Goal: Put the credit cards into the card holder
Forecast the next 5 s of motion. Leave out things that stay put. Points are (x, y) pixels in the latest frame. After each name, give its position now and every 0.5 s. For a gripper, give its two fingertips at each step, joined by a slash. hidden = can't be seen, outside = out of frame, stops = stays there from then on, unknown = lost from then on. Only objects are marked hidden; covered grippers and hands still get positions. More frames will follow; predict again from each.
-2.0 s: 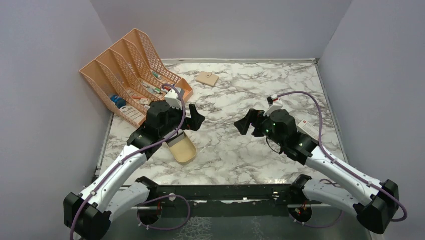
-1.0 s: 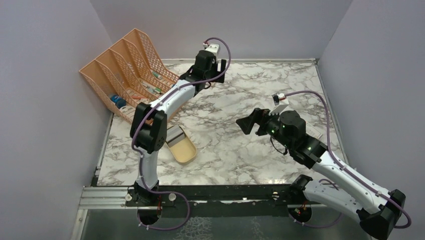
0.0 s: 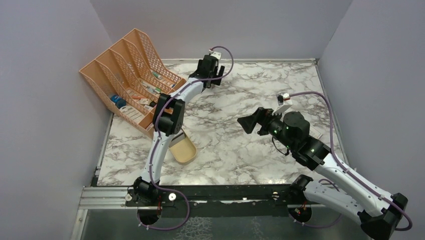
tan card holder with blue sleeves: hidden hidden hidden (233, 117) (234, 118) (236, 118) (237, 123) (237, 129) (237, 135) (239, 140) (239, 143)
robot's left gripper: (203, 75)/(216, 79) (208, 83)/(220, 85) (222, 100)/(232, 100) (234, 109)/(242, 110) (225, 108)/(233, 110) (225, 111)/(232, 114) (226, 122)/(226, 122) (224, 135)/(224, 135) (227, 131)/(227, 131) (230, 137)/(230, 137) (224, 140)/(227, 139)
robot's right gripper: (239, 118)/(254, 118) (239, 119)/(255, 120) (243, 121)/(259, 123) (243, 124)/(259, 126) (246, 127)/(261, 128) (244, 128)/(259, 129) (241, 131)/(256, 134) (240, 137)/(249, 141) (244, 147)/(249, 154) (242, 144)/(245, 150) (246, 141)/(246, 142)

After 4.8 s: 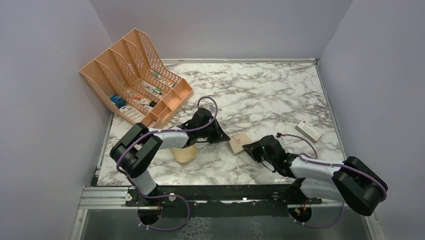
robot's left gripper: (230, 139)/(230, 139) (225, 127)/(233, 127) (228, 136)/(237, 139) (229, 143)/(236, 146) (232, 144)/(232, 144) (227, 141)/(227, 141) (226, 140)/(233, 143) (225, 143)/(232, 147) (229, 142)/(239, 147) (227, 146)/(235, 150) (232, 144)/(232, 144)

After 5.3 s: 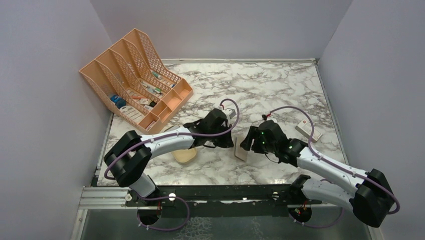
robot's right gripper: (241, 144)/(252, 146) (237, 148)/(247, 149) (239, 150)/(246, 151) (249, 152)/(256, 153) (244, 143)/(248, 143) (235, 145)/(240, 146) (243, 152)/(246, 152) stops

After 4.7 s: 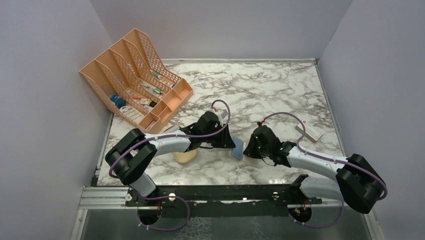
robot's right gripper: (244, 152)/(246, 152) (241, 152)/(246, 153) (231, 151)/(240, 152) (230, 152)/(236, 153) (230, 152)/(237, 153) (231, 153)/(239, 154) (230, 153)/(238, 155) (229, 153)/(238, 155) (231, 155)/(237, 156) stops

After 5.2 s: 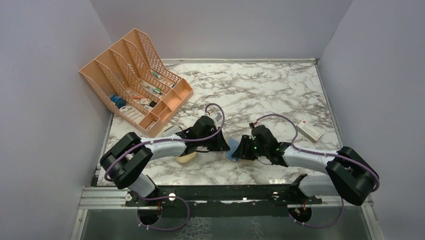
robot's left gripper: (229, 149)/(229, 149) (227, 141)/(228, 141) (226, 143)/(227, 143) (226, 143)/(226, 143) (227, 144)/(227, 144) (227, 144)/(227, 144) (226, 145)/(227, 145) (226, 145)/(227, 145) (225, 147)/(226, 147) (226, 146)/(229, 146) (208, 129)/(218, 131)
robot's right gripper: (233, 155)/(237, 156) (231, 153)/(239, 154) (227, 151)/(236, 153) (226, 151)/(234, 153) (227, 150)/(235, 152) (226, 149)/(234, 151) (228, 150)/(235, 152) (241, 151)/(251, 154) (239, 142)/(245, 144) (237, 147)/(243, 148) (230, 143)/(239, 144)

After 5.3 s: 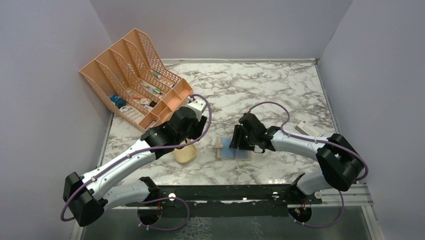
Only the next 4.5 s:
robot's left gripper: (192, 124)/(202, 128) (184, 128)/(191, 136) (175, 131)/(182, 139) (173, 131)/(178, 137) (172, 130)/(176, 135) (173, 131)/(175, 134) (176, 131)/(176, 131) (187, 124)/(187, 124) (217, 128)/(217, 128) (230, 140)/(230, 140)
robot's right gripper: (230, 146)/(240, 147) (231, 147)/(240, 148) (231, 147)/(240, 147) (231, 146)/(240, 147) (231, 146)/(240, 147) (231, 146)/(240, 147) (231, 146)/(240, 147) (232, 146)/(241, 147) (238, 146)/(242, 146) (243, 150)/(246, 150)

